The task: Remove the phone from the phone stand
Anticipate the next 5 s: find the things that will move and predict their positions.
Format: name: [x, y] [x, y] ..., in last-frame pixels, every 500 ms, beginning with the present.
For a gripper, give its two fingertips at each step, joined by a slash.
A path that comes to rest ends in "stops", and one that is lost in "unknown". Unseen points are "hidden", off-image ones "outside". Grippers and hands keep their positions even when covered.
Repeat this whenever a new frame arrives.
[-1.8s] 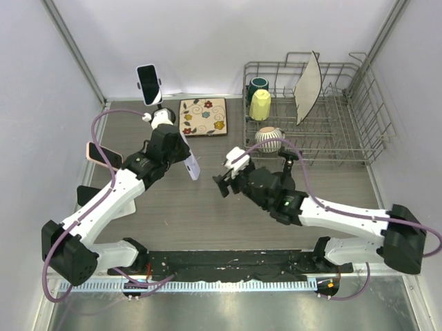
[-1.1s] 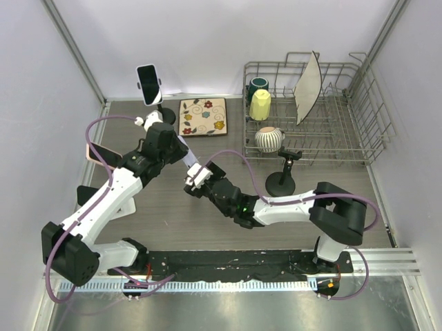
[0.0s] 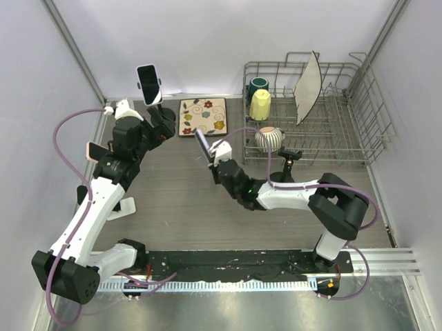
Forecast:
lavender-cased phone: [204, 146] [202, 149] [204, 155] [208, 156] [210, 158] stops
robot's left gripper: [153, 134]/[173, 122] [153, 132]/[175, 123] [153, 132]/[175, 123] [154, 132]/[176, 123] [155, 131]/[176, 123] [154, 131]/[176, 123] [145, 130]/[169, 122] [139, 112]/[164, 105] [131, 81]/[154, 74] [137, 76]/[159, 68] [136, 78]/[157, 70]
robot's right gripper: [213, 164]/[215, 162] [203, 162]/[206, 162] [207, 168]/[210, 168] [207, 166]/[215, 166] [208, 167]/[225, 168] [214, 176]/[233, 175] [214, 175]/[237, 167] [260, 152]/[289, 146] [269, 154]/[298, 148] [263, 157]/[292, 149] [261, 159]/[289, 150]

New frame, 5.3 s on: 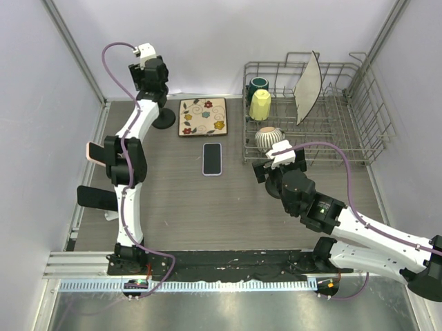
lavender-cased phone: hidden [153, 103] [169, 128] [192, 151] [213, 171] [223, 180] [222, 183] [222, 183] stops
black round-base phone stand: [159, 107] [161, 119] [181, 145] [205, 169] [220, 193] [221, 200] [221, 202] [220, 202] [220, 202] hidden hidden
robot's left gripper: [138, 77]/[155, 71] [140, 87]/[159, 82] [156, 115]/[175, 114] [182, 133]/[200, 139] [217, 159]/[228, 174] [231, 169]/[235, 189] [230, 172]/[233, 193] [231, 169]/[235, 196] [236, 168]/[248, 196] [237, 166]/[255, 188] [227, 165]/[247, 183]
robot's right gripper: [260, 159]/[288, 150] [259, 160]/[286, 150] [253, 164]/[279, 153] [251, 169]/[276, 157] [235, 190]/[254, 171] [237, 194]/[254, 175] [238, 195]/[255, 176] [238, 196]/[254, 177] [248, 186]/[269, 170] [263, 176]/[287, 167] [267, 177]/[291, 168]

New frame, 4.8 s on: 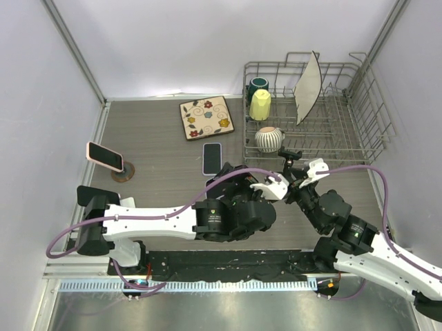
lavender-cased phone: [226, 185] [225, 184] [223, 182] [221, 182] hidden hidden hidden hidden hidden [240, 170] [238, 174]
black round-base phone stand: hidden hidden hidden hidden hidden [222, 202] [223, 202] [226, 200] [232, 195] stops
robot's left gripper: [229, 164]/[249, 182] [221, 166]/[240, 181] [226, 173]/[234, 179] [222, 176]/[225, 178] [225, 178]/[228, 181] [227, 180]/[230, 182] [227, 180]/[230, 182] [225, 179]/[228, 181] [225, 177]/[232, 181] [224, 170]/[245, 186] [222, 166]/[239, 183]
robot's right gripper: [266, 177]/[289, 168] [271, 175]/[296, 168] [265, 177]/[289, 169] [243, 193]/[261, 178] [223, 203]/[237, 185] [220, 199]/[230, 187] [224, 193]/[224, 192] [227, 189]/[228, 188] [230, 187]/[231, 186] [237, 181]/[239, 180] [235, 185]/[236, 185]

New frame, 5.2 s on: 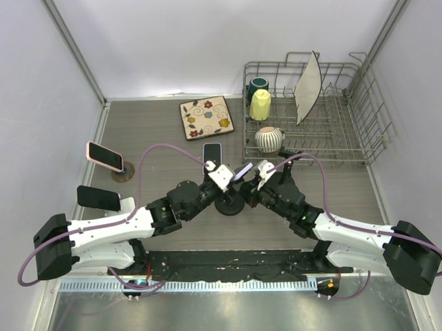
lavender-cased phone: [237, 176] [237, 176] [236, 176] [228, 178] [222, 178] hidden hidden [181, 164] [182, 162] [185, 159] [186, 159]
black round-base phone stand: [231, 194] [231, 194] [231, 196] [233, 201] [234, 203] [236, 202] [240, 200] [244, 200] stops
robot's left gripper: [229, 165]/[243, 180] [236, 163]/[246, 173] [241, 166]/[244, 169] [230, 170]/[233, 173] [227, 173]/[230, 175] [207, 171]/[211, 172] [180, 155]/[183, 155] [180, 151]/[183, 152] [180, 149]/[183, 150] [181, 151]/[192, 152] [182, 151]/[200, 153]
robot's right gripper: [234, 186]/[235, 185] [234, 188]/[235, 187] [235, 187]/[236, 186] [233, 191]/[234, 190] [236, 188]/[237, 187] [240, 187]/[241, 186] [246, 187]/[247, 187] [250, 187]/[251, 187] stops

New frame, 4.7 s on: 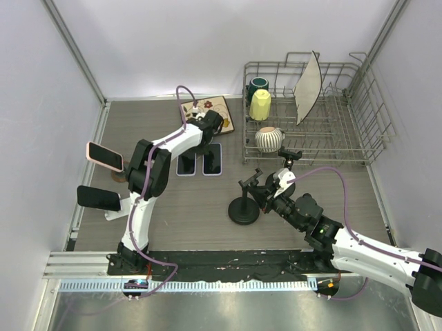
black round-base phone stand: [244, 200] [247, 197] [256, 191] [267, 185] [270, 182] stops
black round-base phone stand: [283, 174] [283, 174] [283, 174] [294, 171] [302, 171] stops
robot's left gripper: [181, 150]/[196, 152] [181, 149]/[202, 149] [149, 131]/[176, 125] [122, 150]/[151, 148] [120, 152]/[149, 151] [119, 153]/[149, 151] [121, 153]/[150, 151] [122, 153]/[151, 151] [120, 153]/[148, 146] [90, 163]/[112, 145] [85, 168]/[98, 151]
robot's right gripper: [250, 187]/[251, 186] [252, 185]/[253, 185] [264, 178]/[266, 177] [278, 172]/[279, 172] [279, 171]/[280, 171] [279, 169]/[280, 169] [269, 173]/[281, 171] [264, 176]/[287, 172] [281, 169]/[305, 168] [289, 171]/[312, 171] [288, 172]/[311, 172]

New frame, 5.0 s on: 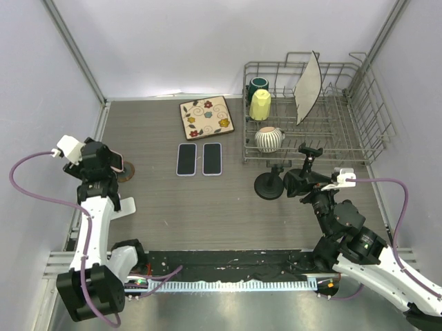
pink-cased phone: [105, 157] [105, 157] [106, 156] [110, 145] [138, 135] [207, 169] [220, 197] [223, 198] [219, 199] stops
robot's left gripper: [85, 168]/[97, 152] [89, 166]/[98, 154] [95, 155]/[96, 152] [97, 151]/[100, 149] [130, 132]/[133, 130] [200, 161]/[203, 160] [216, 188]/[218, 187] [219, 187]/[221, 186] [211, 191]/[219, 190] [205, 193]/[219, 191] [180, 172]/[203, 168]

